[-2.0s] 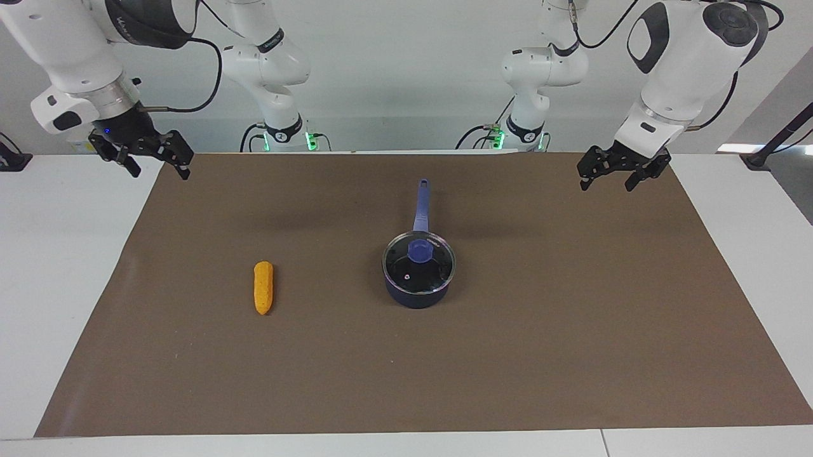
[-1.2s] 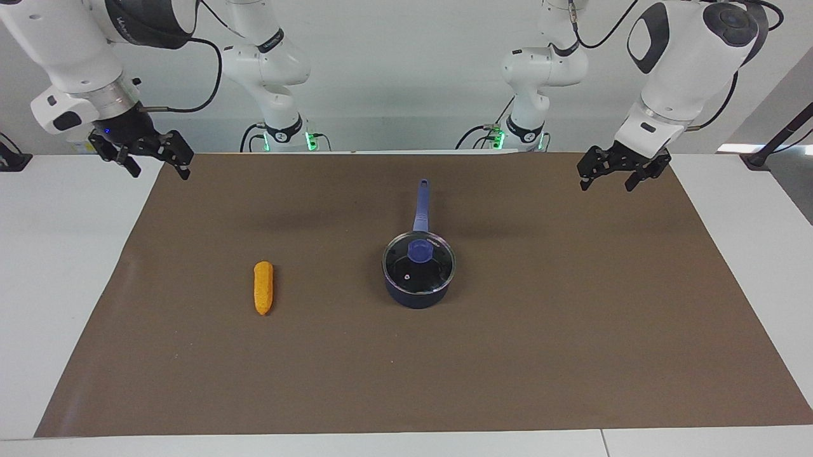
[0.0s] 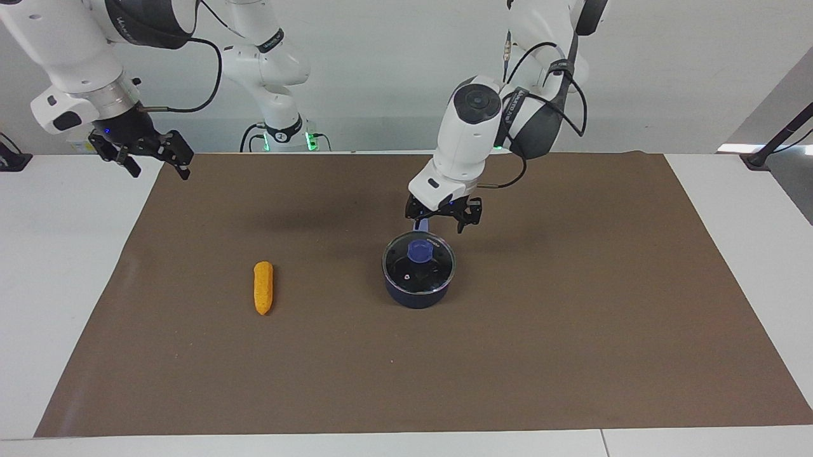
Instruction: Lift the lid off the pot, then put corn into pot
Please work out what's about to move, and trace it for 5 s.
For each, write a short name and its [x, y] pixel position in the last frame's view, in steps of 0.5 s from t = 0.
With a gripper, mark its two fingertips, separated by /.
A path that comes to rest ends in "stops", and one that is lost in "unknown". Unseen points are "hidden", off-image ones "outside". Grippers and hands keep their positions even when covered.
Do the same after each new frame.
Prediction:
glass lid with blue knob: [418, 261] [418, 261] [418, 261] [418, 261] [418, 261] [420, 260] [444, 254] [524, 258] [607, 273] [615, 276] [606, 274]
yellow corn cob: [263, 287] [263, 287] [263, 287] [263, 287] [263, 287] [263, 287] [263, 287] [263, 287] [263, 287] [273, 284] [308, 267]
robot's left gripper: [416, 228]/[455, 231] [399, 244]/[436, 247] [399, 248]/[437, 251] [400, 250]/[435, 252] [406, 252]/[430, 254] [408, 252]/[432, 254] [424, 238]/[449, 239] [517, 245]/[543, 246] [603, 264]/[627, 265] [609, 266]/[630, 267] [602, 266]/[622, 267]
robot's right gripper: [139, 174]/[185, 176] [139, 174]/[185, 176] [139, 174]/[185, 176] [139, 174]/[185, 176] [144, 175]/[190, 176] [187, 203]/[232, 200] [213, 254]/[254, 252] [240, 281]/[278, 277] [249, 283]/[280, 281] [258, 285]/[273, 283] [302, 258]/[319, 257]

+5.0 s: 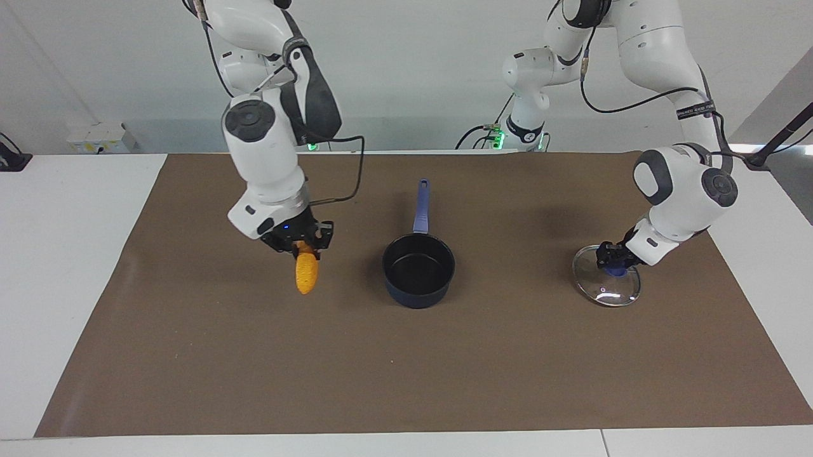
yellow corn cob: [306, 268] [392, 250] [418, 256] [419, 264] [418, 272] stops
robot's left gripper: [602, 266]/[622, 267] [599, 265]/[631, 267] [614, 253]/[652, 257] [607, 226]/[649, 228] [610, 185]/[653, 185] [606, 193]/[647, 191] [599, 194]/[641, 192] stops
robot's right gripper: [299, 259]/[316, 258] [395, 245]/[411, 244] [411, 251]/[426, 250] [409, 255]/[426, 254] [388, 256]/[426, 256] [322, 253]/[364, 254] [273, 254]/[317, 256] [214, 226]/[261, 229] [185, 195]/[233, 198] [181, 173]/[226, 177] [173, 175]/[219, 179]

